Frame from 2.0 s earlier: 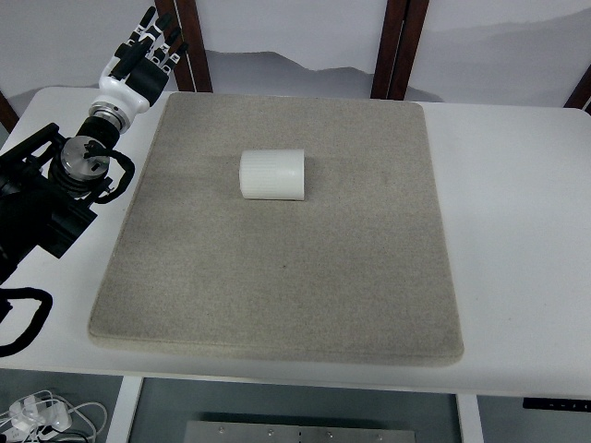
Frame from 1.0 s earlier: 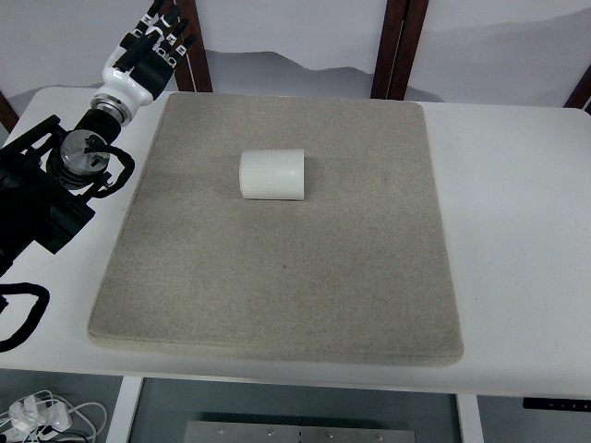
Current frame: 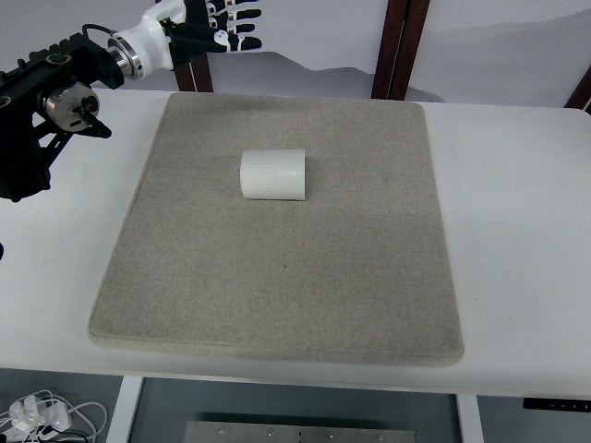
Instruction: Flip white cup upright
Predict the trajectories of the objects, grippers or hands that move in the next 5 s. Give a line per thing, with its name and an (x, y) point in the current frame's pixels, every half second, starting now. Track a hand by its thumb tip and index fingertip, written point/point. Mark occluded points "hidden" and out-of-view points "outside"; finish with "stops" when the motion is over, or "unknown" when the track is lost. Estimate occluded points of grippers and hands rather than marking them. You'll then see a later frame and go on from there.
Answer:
black and white robot hand: (260, 43)/(258, 0) (256, 129)/(278, 73) (260, 174)/(294, 116) (270, 191)/(307, 138) (268, 199)/(305, 149) (269, 195)/(302, 151) (268, 194)/(300, 152) (267, 195)/(299, 154) (266, 195)/(300, 150) (266, 195)/(302, 151) (270, 202)/(309, 160)

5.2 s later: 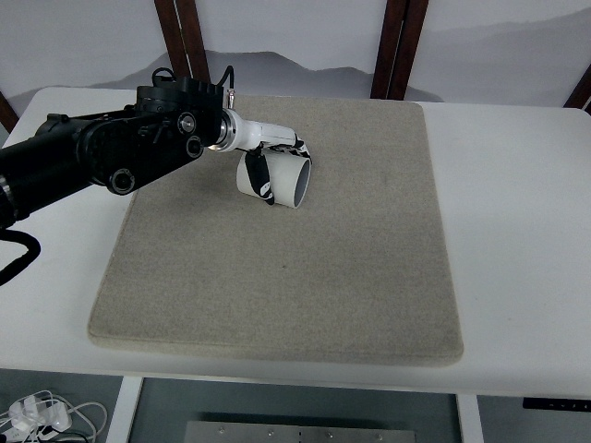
white mug: (273, 179) (273, 174) (291, 129) (280, 89) (254, 69) (243, 84) (251, 117) (257, 144) (258, 150) (259, 155) (259, 156)
black and white robot hand: (272, 204)/(311, 163) (273, 199)/(308, 155) (297, 156)/(314, 97) (287, 106)/(278, 47) (261, 81)/(239, 28) (251, 97)/(226, 44) (259, 132)/(240, 79) (263, 158)/(251, 105) (265, 162)/(256, 107) (265, 157)/(261, 98) (255, 130)/(252, 65)

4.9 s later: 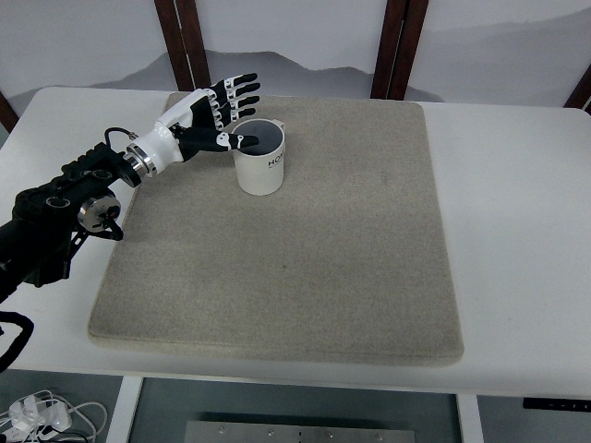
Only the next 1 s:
black and white robot hand: (259, 140)/(257, 77) (242, 92)/(235, 25) (191, 23)/(167, 0)

